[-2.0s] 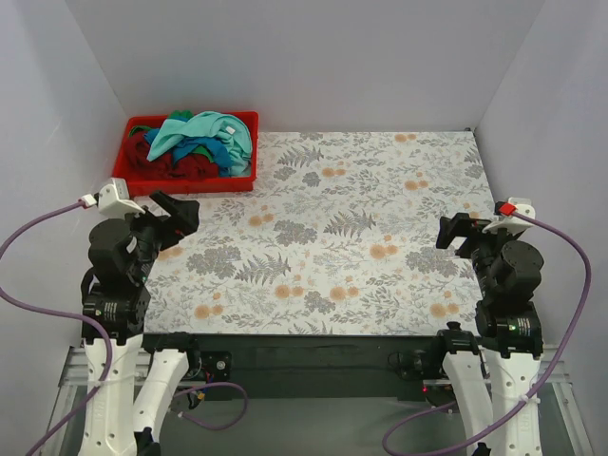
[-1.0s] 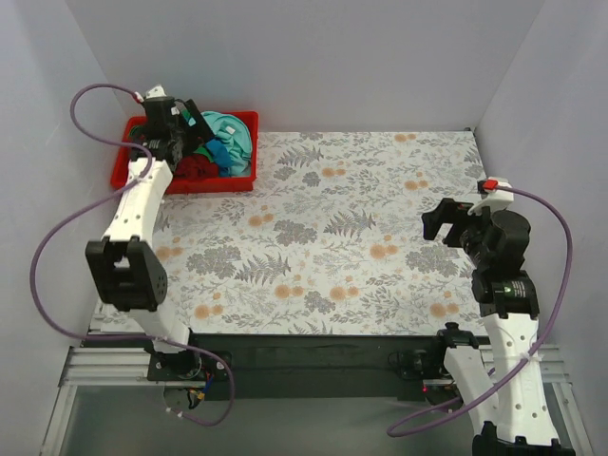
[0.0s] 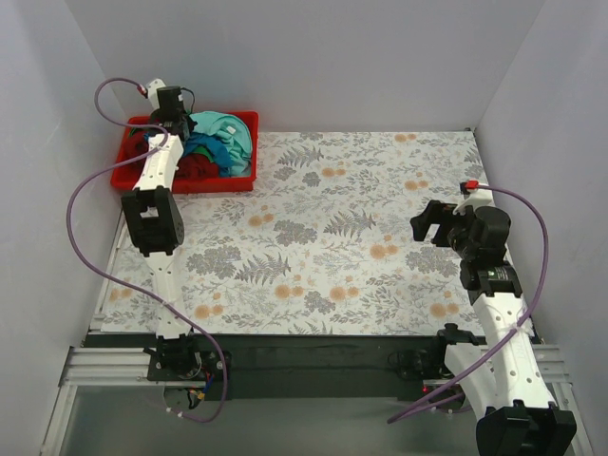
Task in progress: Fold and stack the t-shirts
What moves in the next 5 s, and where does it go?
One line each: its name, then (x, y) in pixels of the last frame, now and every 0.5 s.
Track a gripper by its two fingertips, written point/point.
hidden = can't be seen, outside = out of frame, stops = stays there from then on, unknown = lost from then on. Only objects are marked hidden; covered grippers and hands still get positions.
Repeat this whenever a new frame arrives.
turquoise t-shirt: (206, 139) (224, 110) (248, 103) (278, 159) (301, 265) (301, 268) (301, 268) (305, 262) (313, 249) (301, 253) (300, 254)
robot's left gripper: (183, 126)/(185, 125) (182, 40)/(185, 39) (235, 23)/(236, 23) (263, 82)/(264, 83) (270, 223)/(299, 214) (302, 296)/(334, 297) (297, 300)/(329, 300) (317, 303)/(320, 303) (298, 223)/(300, 222) (237, 268)/(260, 252) (248, 298)/(264, 288)
robot's right gripper: (413, 218)/(442, 220) (412, 217)/(441, 218) (417, 211)/(447, 212) (421, 211)/(452, 211) (409, 230)/(435, 228) (399, 250)/(422, 249) (399, 253)/(421, 252) (398, 255)/(420, 255) (386, 255)/(406, 254) (347, 286)/(366, 281) (346, 285)/(366, 282)

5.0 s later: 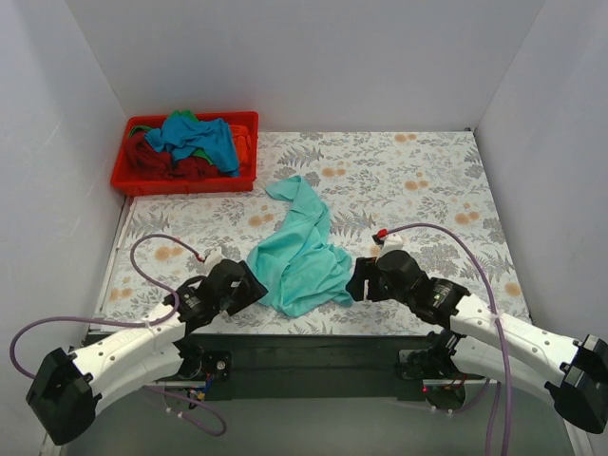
turquoise t-shirt: (300, 254) (300, 254) (300, 254) (297, 252) (295, 250) (305, 229) (309, 213) (306, 224) (303, 236) (299, 248) (299, 246)
robot's left gripper: (249, 300)/(266, 290) (258, 304)/(272, 295) (262, 300)/(264, 299) (244, 261)/(246, 259) (222, 256)/(224, 254) (208, 215)/(210, 214) (195, 201)/(198, 200) (195, 234)/(197, 233) stops
robot's right gripper: (346, 286)/(367, 283) (347, 288)/(368, 285) (347, 289)/(367, 287) (341, 295)/(361, 291) (345, 295)/(347, 295) (380, 209)/(380, 209) (391, 205)/(391, 205) (378, 266)/(395, 266) (359, 299)/(375, 298) (356, 294)/(356, 294) (367, 281)/(367, 281)

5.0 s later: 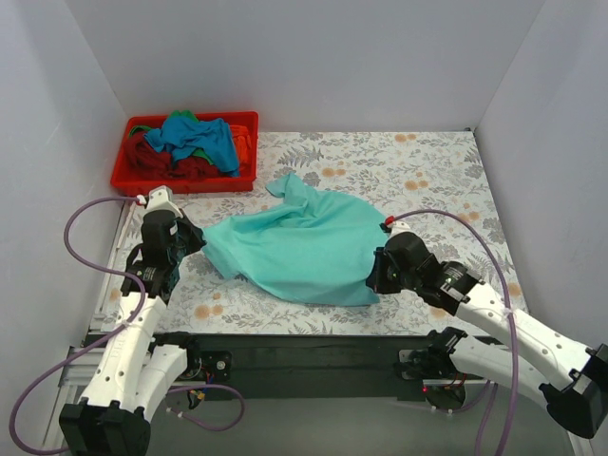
turquoise t-shirt: (299, 246) (304, 246) (306, 242) (306, 242) (306, 242) (306, 242) (306, 242) (308, 239) (316, 221) (311, 199) (316, 256)
robot's left gripper: (198, 230)/(200, 229) (197, 230)/(200, 229) (199, 231)/(201, 230) (201, 230)/(203, 229) (201, 230)/(203, 229) (201, 230)/(203, 229) (202, 231)/(204, 230) (207, 233)/(209, 232) (204, 181)/(206, 179) (152, 131)/(155, 131) (119, 152)/(122, 154)
robot's right gripper: (367, 282)/(367, 282) (376, 271)/(376, 271) (357, 222)/(374, 221) (375, 284)/(389, 284) (368, 283)/(381, 283) (368, 279)/(379, 280) (371, 278)/(372, 278) (379, 262)/(379, 262) (405, 201)/(405, 201) (475, 140)/(475, 140) (509, 154)/(509, 154)

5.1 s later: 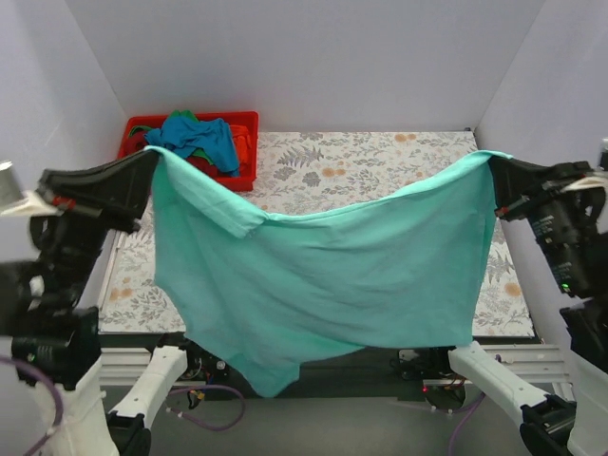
turquoise t-shirt: (318, 271) (318, 238) (316, 185) (329, 241) (337, 264) (359, 256) (359, 256) (359, 256) (359, 247) (359, 225) (358, 216)
robot's left gripper: (154, 142)/(156, 143) (212, 131)/(214, 131) (155, 147)/(158, 147) (125, 158)/(128, 160) (259, 130)/(261, 129) (283, 136)/(310, 133) (286, 220)/(314, 214) (283, 239)/(312, 232) (280, 226)/(308, 217) (281, 202)/(308, 194) (283, 186)/(311, 180)
robot's right gripper: (491, 152)/(491, 152) (440, 146)/(440, 146) (494, 150)/(494, 150) (536, 153)/(536, 153) (470, 164)/(470, 164) (450, 158)/(485, 165) (416, 218)/(445, 226) (408, 231)/(435, 239) (407, 233)/(433, 240) (406, 211)/(431, 219) (403, 197)/(428, 205)

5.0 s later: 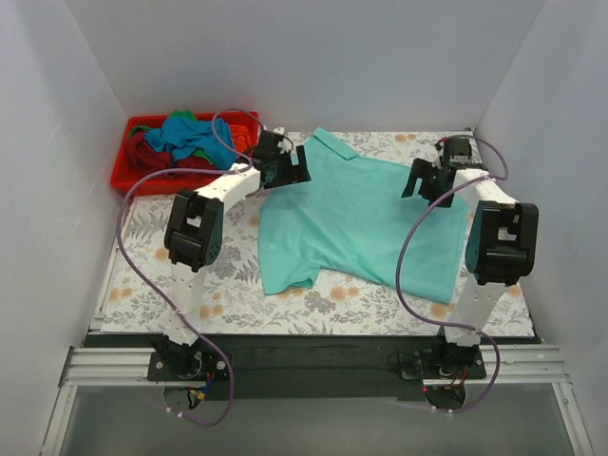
robot's left gripper: (284, 184)/(311, 179) (258, 239)/(290, 232) (252, 279)/(272, 273) (259, 291)/(273, 287) (266, 289)/(269, 288) (258, 277)/(260, 276) (240, 260)/(243, 259) stops
robot's right gripper: (404, 195)/(428, 203) (410, 227)/(436, 236) (410, 250)/(436, 260) (410, 252)/(437, 262) (412, 251)/(439, 261) (422, 263)/(451, 274) (419, 268)/(446, 280) (423, 263)/(441, 271) (432, 265)/(438, 267) (446, 267)/(446, 267) (441, 262)/(455, 267)

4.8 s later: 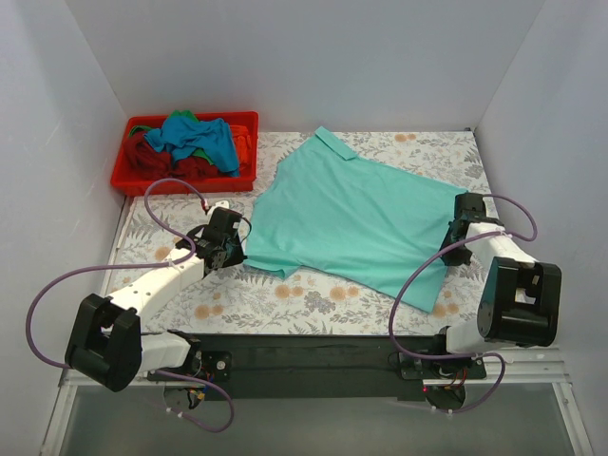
turquoise t-shirt: (353, 218) (353, 218) (353, 219) (353, 214) (352, 204) (352, 199) (352, 199) (352, 199) (352, 199) (352, 202) (348, 211)
robot's left gripper: (236, 257)/(239, 256) (244, 257)/(246, 257) (245, 260)/(248, 260) (246, 265)/(248, 265) (251, 240)/(253, 240) (254, 242)/(256, 241) (255, 240)/(257, 240) (254, 241)/(256, 241) (254, 241)/(256, 241) (255, 234)/(257, 233) (245, 243)/(248, 242)
robot's right gripper: (448, 263)/(448, 263) (433, 249)/(454, 257) (393, 244)/(413, 248) (390, 236)/(409, 239) (384, 212)/(402, 215) (404, 220)/(423, 224) (425, 267)/(441, 274) (426, 280)/(437, 285) (431, 280)/(431, 280) (431, 281)/(431, 281) (428, 288)/(428, 288)

